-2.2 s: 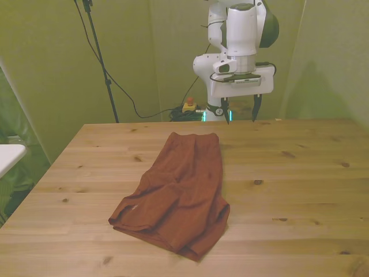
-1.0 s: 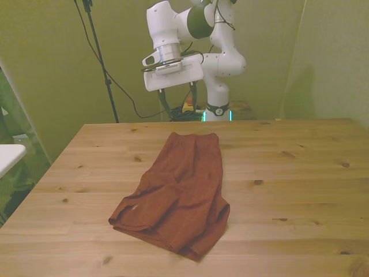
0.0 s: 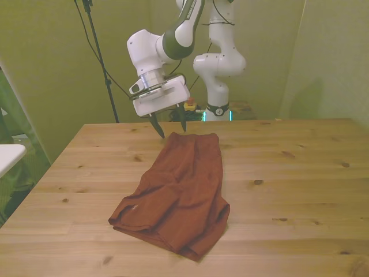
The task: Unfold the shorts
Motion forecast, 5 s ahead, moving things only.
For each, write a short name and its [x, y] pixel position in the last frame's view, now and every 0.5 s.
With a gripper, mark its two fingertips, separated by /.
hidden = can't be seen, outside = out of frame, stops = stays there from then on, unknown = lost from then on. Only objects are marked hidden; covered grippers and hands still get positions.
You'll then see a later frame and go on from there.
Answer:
rust-brown shorts: [178, 197] [178, 197] [178, 197] [178, 197] [178, 196] [182, 195] [189, 195] [193, 195] [198, 196] stops
gripper: [164, 136]/[183, 130] [163, 140]/[183, 135] [169, 141]/[181, 137] [172, 141]/[176, 140] [175, 136]/[175, 136] [204, 124]/[204, 124] [246, 121]/[246, 121] [272, 136]/[272, 136] [280, 153]/[280, 153] [277, 156]/[277, 156] [272, 155]/[282, 153]

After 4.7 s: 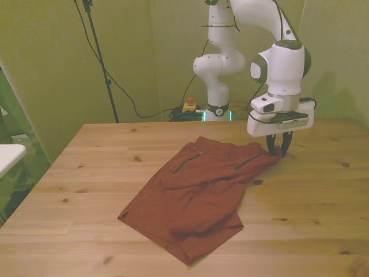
gripper: [275, 156]/[279, 155] [270, 152]/[285, 149] [260, 132]/[285, 128] [219, 105]/[246, 102] [207, 102]/[232, 100] [171, 119]/[196, 120] [149, 144]/[168, 148] [147, 165]/[165, 171] [155, 173]/[175, 180] [158, 176]/[177, 182] [163, 178]/[173, 182]

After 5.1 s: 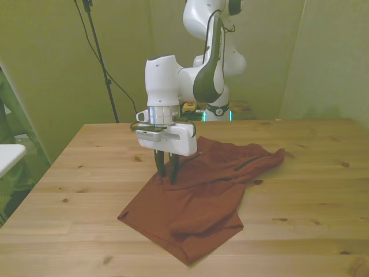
rust-brown shorts: [199, 196] [199, 196] [200, 195] [202, 195] [205, 196] [219, 202] [234, 207] stops
gripper: [163, 179]/[172, 182] [168, 180]/[168, 180] [173, 162]/[173, 162] [210, 152]/[210, 152] [269, 178]/[269, 178] [305, 213]/[305, 213] [340, 240]/[340, 240] [346, 259]/[346, 259] [343, 258]/[350, 259] [333, 243]/[361, 247] [332, 207]/outside

